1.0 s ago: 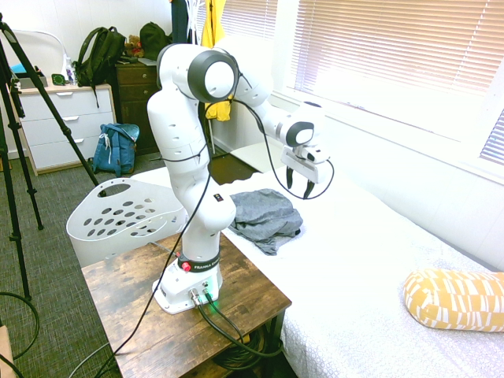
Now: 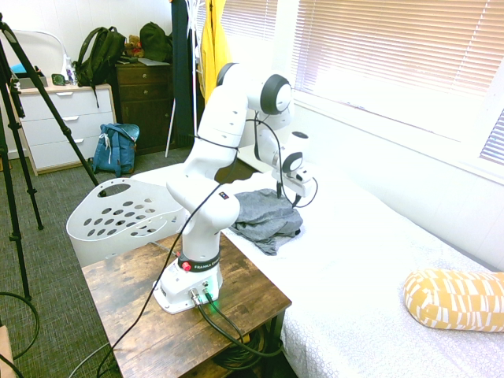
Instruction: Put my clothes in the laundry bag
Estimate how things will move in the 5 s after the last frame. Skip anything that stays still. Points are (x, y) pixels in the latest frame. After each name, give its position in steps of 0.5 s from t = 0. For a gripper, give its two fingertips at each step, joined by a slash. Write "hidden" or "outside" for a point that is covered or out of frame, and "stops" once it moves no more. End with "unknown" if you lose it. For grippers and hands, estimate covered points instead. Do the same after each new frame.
gray garment: (262, 219) (262, 219) (262, 219) (262, 220) (262, 221) (262, 221) (261, 221) (260, 212) (241, 203) (195, 202) (150, 202)
gripper: (294, 206)/(281, 197) (275, 233)/(263, 224) (270, 229)/(259, 218) (260, 236)/(250, 224) (259, 237)/(249, 227) (255, 235)/(250, 230) (253, 231)/(252, 230) (258, 202)/(258, 202) (241, 148)/(241, 148) (186, 88)/(186, 88) (126, 114)/(126, 114)

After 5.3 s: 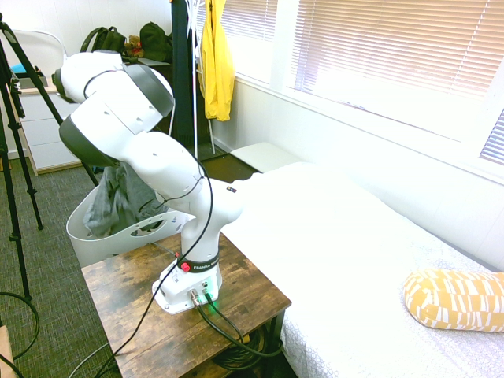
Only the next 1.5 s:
gripper: (122, 151)/(122, 151) (123, 171)/(123, 171) (158, 169)/(150, 167) (236, 173)/(223, 170)

